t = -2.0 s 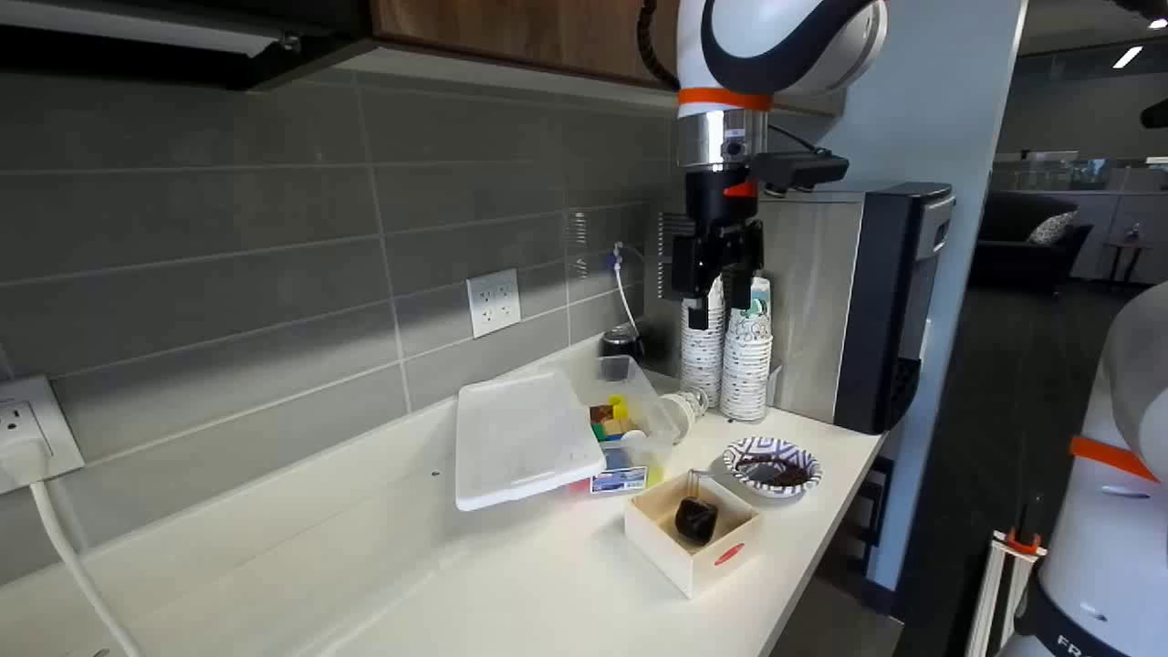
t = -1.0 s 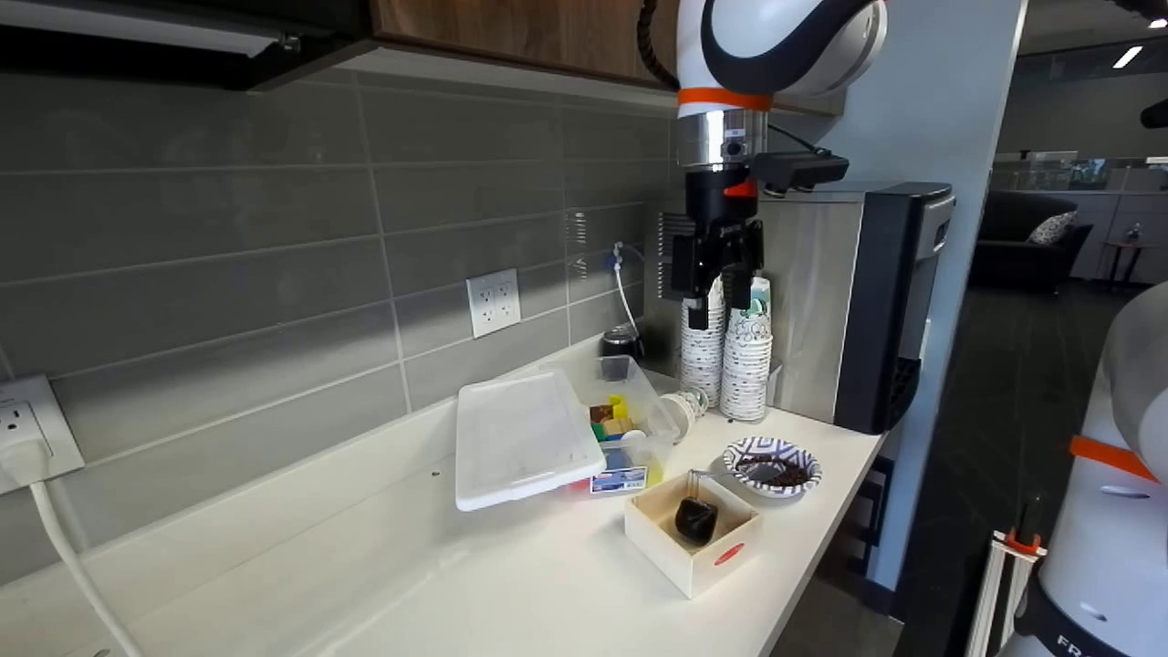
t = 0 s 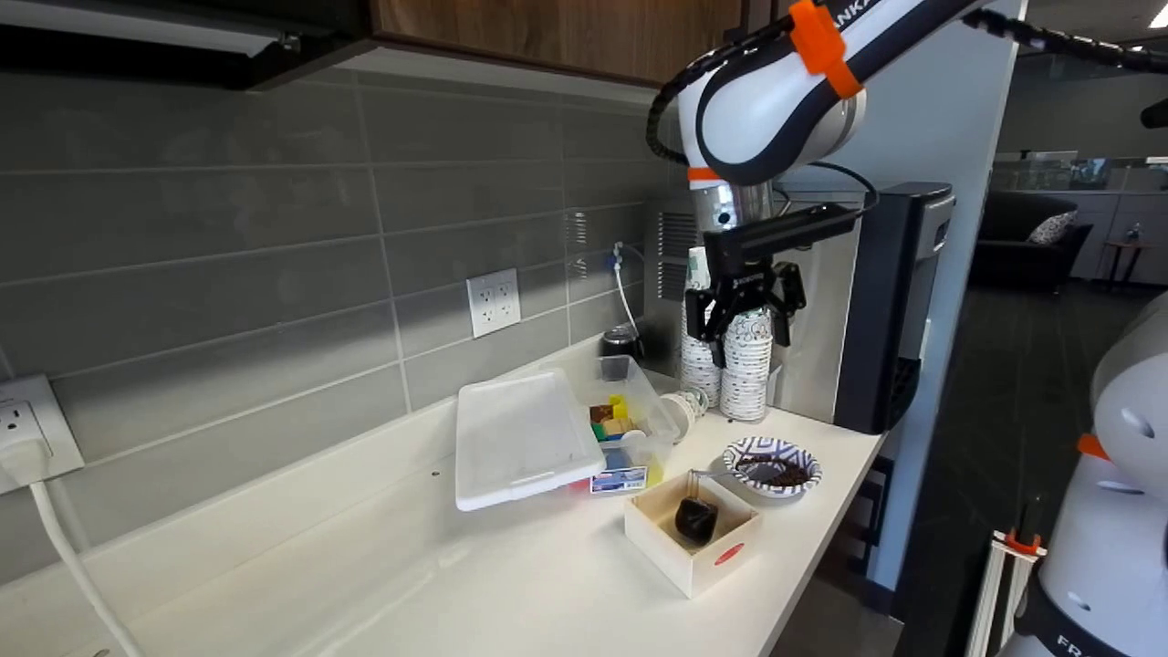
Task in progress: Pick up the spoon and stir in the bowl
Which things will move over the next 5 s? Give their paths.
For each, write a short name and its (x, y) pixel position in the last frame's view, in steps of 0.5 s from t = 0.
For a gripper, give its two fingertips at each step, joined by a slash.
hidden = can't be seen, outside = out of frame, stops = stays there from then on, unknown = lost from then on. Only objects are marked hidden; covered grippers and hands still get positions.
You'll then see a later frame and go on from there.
metal spoon: (739, 471) (739, 471) (739, 471) (739, 471) (739, 471) (739, 471) (739, 472) (745, 474) (743, 467) (737, 454) (754, 446)
gripper: (781, 343)/(724, 364) (788, 388)/(725, 397) (791, 420)/(730, 416) (791, 458)/(733, 447) (775, 478)/(722, 460) (765, 497)/(714, 476) (753, 499)/(717, 483) (748, 491)/(741, 488) (744, 485)/(740, 483) (727, 466)/(722, 464) (753, 453)/(748, 451)

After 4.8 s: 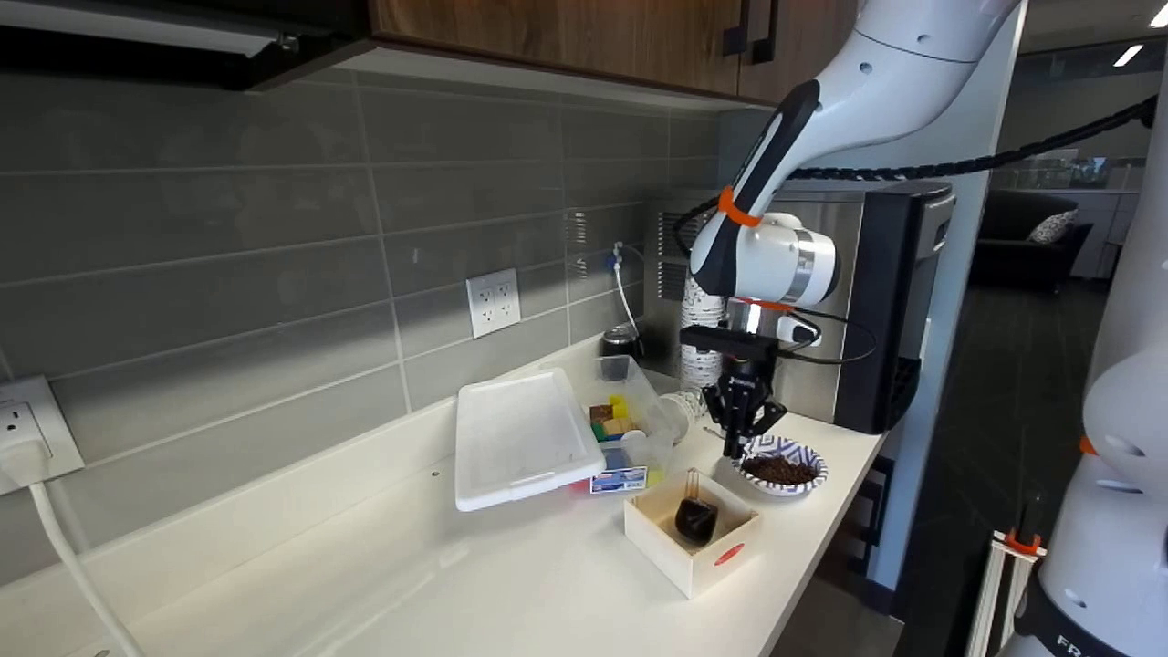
metal spoon: (743, 443) (769, 449) (746, 453) (736, 458) (745, 451) stops
gripper: (735, 459)/(730, 457) (763, 446)/(758, 444) (734, 452)/(729, 451) (726, 462)/(721, 460) (735, 447)/(730, 445) (747, 451)/(742, 449) (749, 453)/(743, 452) (747, 449)/(741, 447) (752, 448)/(747, 446) (756, 456)/(750, 455) (743, 453)/(738, 452)

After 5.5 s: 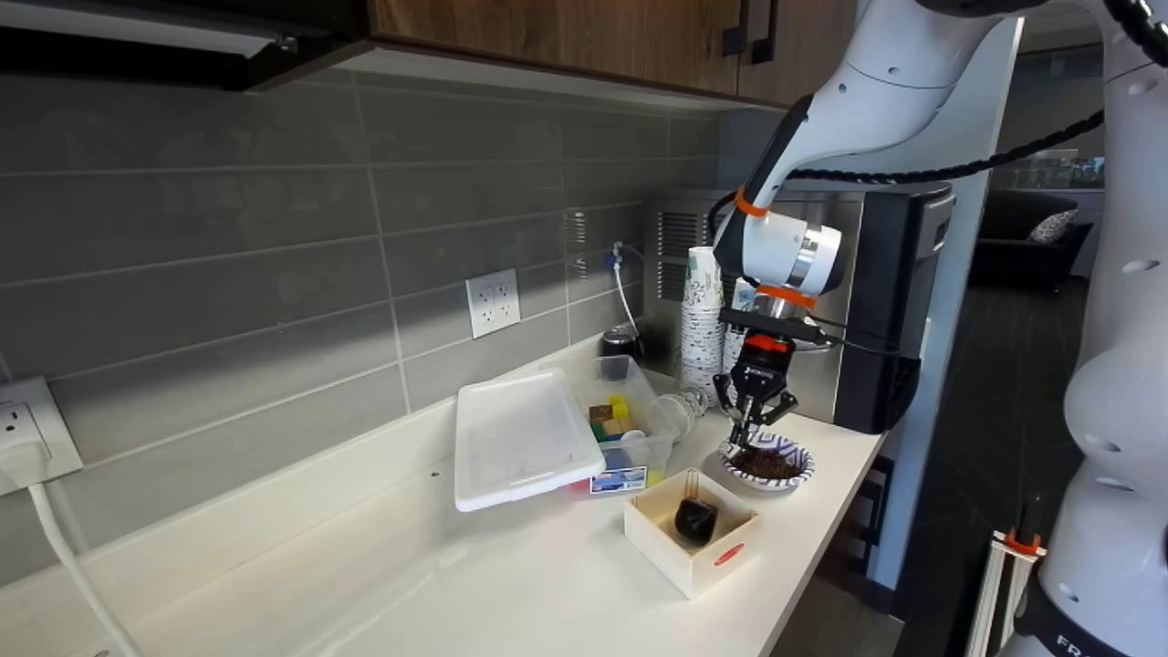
gripper: (742, 447)/(737, 445) (765, 456)/(759, 454) (756, 462)/(751, 461) (737, 455)/(731, 454) (751, 456)/(745, 455) (772, 468)/(766, 467) (759, 467)/(753, 466) (751, 460)/(745, 459) (770, 466)/(764, 465) (761, 475)/(755, 474) (739, 470)/(733, 468)

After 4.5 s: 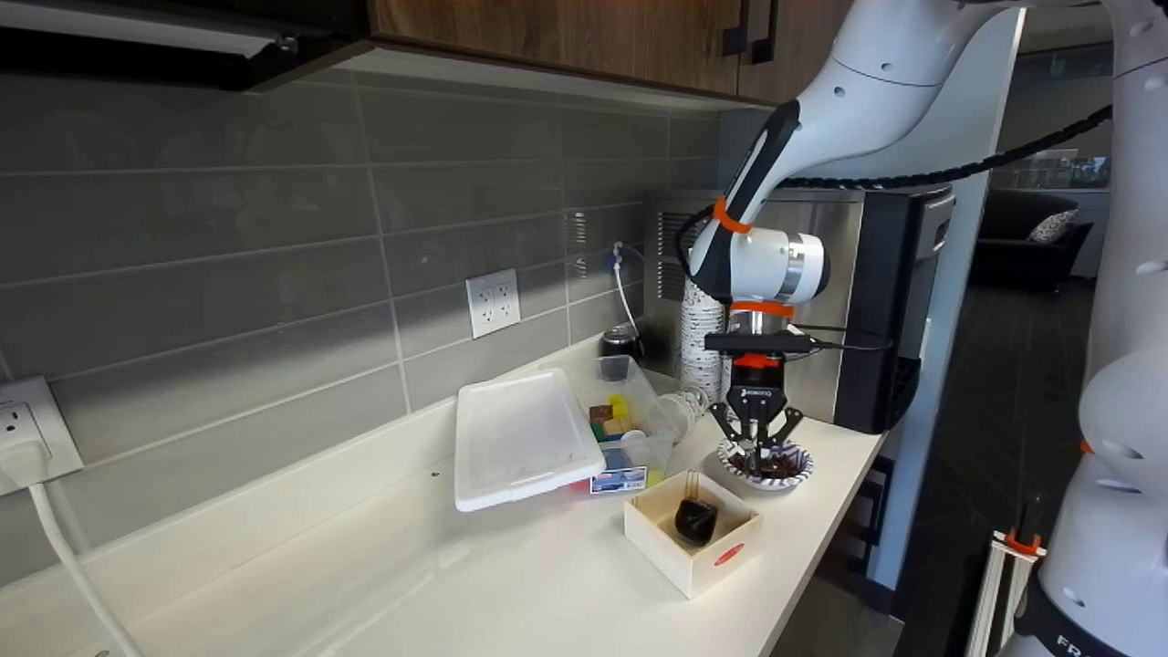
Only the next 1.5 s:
gripper: (759, 475)/(753, 474) (739, 469)/(733, 468) (746, 476)/(740, 475) (754, 482)/(728, 476)

